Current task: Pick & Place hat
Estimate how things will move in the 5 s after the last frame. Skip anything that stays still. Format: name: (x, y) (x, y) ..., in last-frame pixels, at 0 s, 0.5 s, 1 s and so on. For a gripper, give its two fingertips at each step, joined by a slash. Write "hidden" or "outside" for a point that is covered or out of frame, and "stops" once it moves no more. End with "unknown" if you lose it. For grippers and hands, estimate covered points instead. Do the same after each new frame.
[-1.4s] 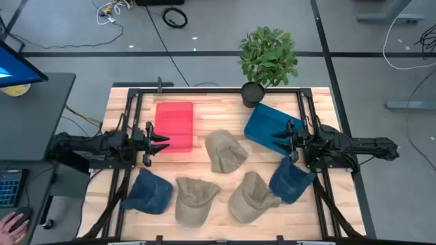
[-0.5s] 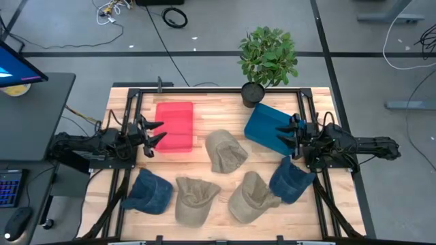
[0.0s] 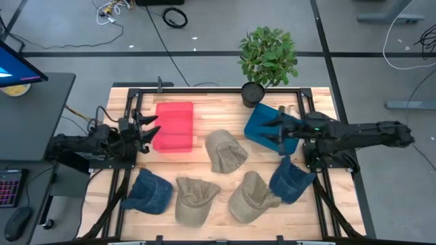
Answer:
beige cap: (225, 151) (225, 150) (224, 149) (224, 151) (222, 146) (249, 127) (278, 120) (273, 129) (270, 132) stops
robot's left gripper: (158, 116)/(160, 126) (165, 110)/(169, 120) (173, 114)/(177, 124) stops
robot's right gripper: (257, 134)/(257, 125) (231, 145)/(231, 137) (224, 149)/(223, 142) (224, 142)/(224, 141) (224, 139)/(224, 139) (252, 122)/(252, 122) (277, 119)/(277, 119) (272, 128)/(271, 127) (271, 127)/(270, 125) (270, 127)/(269, 118) (258, 170)/(255, 160)

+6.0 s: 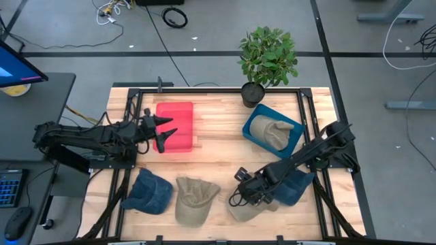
beige cap: (251, 198) (250, 196) (245, 167) (270, 128) (271, 128) (271, 131) stops
robot's left gripper: (173, 119)/(177, 129) (173, 119)/(177, 129) (173, 119)/(177, 129) (173, 119)/(177, 129) (173, 119)/(177, 129) (177, 122)/(179, 132) (192, 144)/(191, 154) (203, 174)/(204, 184) (207, 188)/(211, 196) (205, 198)/(207, 203) (212, 211)/(212, 211)
robot's right gripper: (250, 191)/(244, 186) (247, 187)/(246, 186) (255, 158)/(255, 157) (286, 121)/(286, 121) (283, 123)/(284, 123) (277, 125)/(278, 121) (272, 122)/(274, 113) (252, 120)/(255, 111) (251, 124)/(253, 115) (247, 127)/(248, 117) (234, 152)/(230, 144)

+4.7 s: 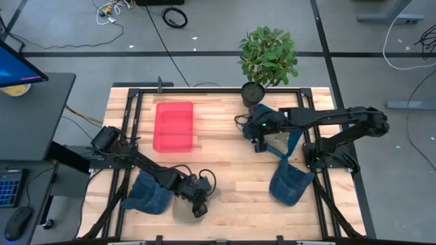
beige cap: (193, 198) (202, 195) (207, 193) (209, 189) (212, 182) (209, 180) (207, 179) (206, 177) (207, 177) (207, 176) (212, 175)
robot's left gripper: (206, 200)/(206, 201) (211, 211)/(211, 211) (210, 205)/(210, 205) (212, 197)/(211, 197) (213, 193)/(213, 193) (211, 191)/(211, 191) (208, 190)/(208, 190) (208, 188)/(208, 188) (209, 191)/(209, 191) (212, 182)/(212, 182) (213, 179)/(212, 180)
robot's right gripper: (243, 136)/(242, 127) (231, 165)/(225, 157) (220, 182)/(215, 174) (219, 182)/(214, 175) (217, 168)/(217, 168) (217, 170)/(216, 165) (216, 171)/(212, 160) (216, 173)/(212, 162) (215, 165)/(212, 155) (216, 166)/(213, 156) (217, 161)/(217, 159)

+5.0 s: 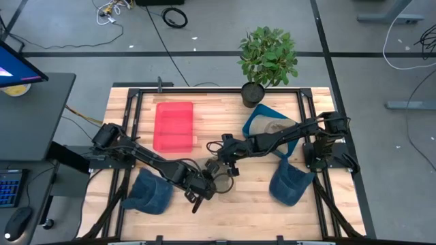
beige cap: (212, 175) (216, 165) (244, 149) (272, 133) stops
blue denim cap: (290, 183) (290, 183) (290, 183) (290, 183) (290, 183) (290, 183) (290, 183) (290, 183) (290, 183) (290, 183) (262, 192)
robot's left gripper: (213, 179)/(212, 180) (218, 174)/(213, 182) (220, 166)/(216, 174) (221, 160)/(217, 168) (221, 159)/(217, 168) (220, 159)/(217, 168) (213, 155)/(212, 165) (204, 152)/(204, 163) (201, 160)/(201, 170) stops
robot's right gripper: (217, 161)/(217, 159) (228, 150)/(228, 149) (269, 129)/(269, 128) (289, 119)/(289, 118) (282, 118)/(282, 117) (283, 118)/(284, 113) (280, 124)/(283, 117) (275, 155)/(275, 149) (287, 179)/(291, 173) (283, 184)/(286, 180) (265, 195)/(265, 194)

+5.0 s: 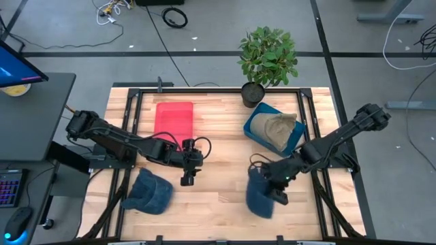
blue denim cap: (262, 192) (233, 152) (206, 135) (185, 124) (175, 123) stops
blue denim cap: (149, 193) (149, 193) (149, 193) (149, 193) (149, 193) (149, 193) (149, 193) (149, 193) (149, 193) (151, 192) (156, 176)
robot's left gripper: (201, 160)/(201, 170) (191, 157)/(189, 168) (185, 143)/(184, 154) (184, 144)/(183, 155) (183, 144)/(182, 155) (180, 150)/(180, 160) (169, 168)/(173, 175) (157, 186)/(165, 191) (146, 196)/(155, 198) (151, 197)/(152, 197) (157, 189)/(157, 189)
robot's right gripper: (265, 195)/(265, 194) (238, 155)/(238, 154) (197, 130)/(197, 130) (181, 127)/(181, 127) (183, 125)/(184, 121) (188, 129)/(189, 121) (206, 122)/(207, 116) (209, 124)/(210, 117) stops

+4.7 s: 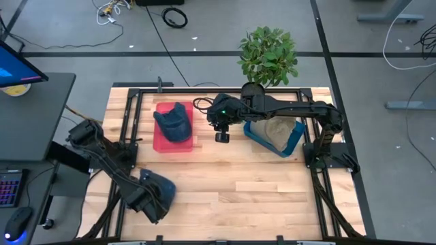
blue denim cap: (153, 192) (158, 166) (167, 145) (176, 125) (176, 125) (176, 125) (176, 125) (176, 125) (176, 125) (180, 126) (186, 127)
red plastic bin: (174, 127) (174, 127) (175, 127) (176, 127) (176, 127) (176, 127) (176, 127) (176, 127) (176, 127) (180, 127) (184, 128)
robot's left gripper: (154, 197)/(154, 197) (153, 174)/(154, 174) (168, 141)/(168, 141) (176, 133)/(176, 134) (176, 133)/(176, 134) (177, 129)/(178, 136) (155, 123)/(155, 124) (155, 119)/(155, 119) (158, 117)/(158, 117) (170, 117)/(170, 117) (179, 117)/(179, 117)
robot's right gripper: (210, 125)/(211, 118) (216, 127)/(217, 120) (224, 129)/(224, 123) (232, 129)/(234, 123) (234, 127)/(236, 121) (237, 128)/(239, 122) (238, 128)/(240, 122) (238, 128)/(239, 122) (225, 126)/(226, 121) (206, 112)/(206, 111) (211, 116)/(211, 116)

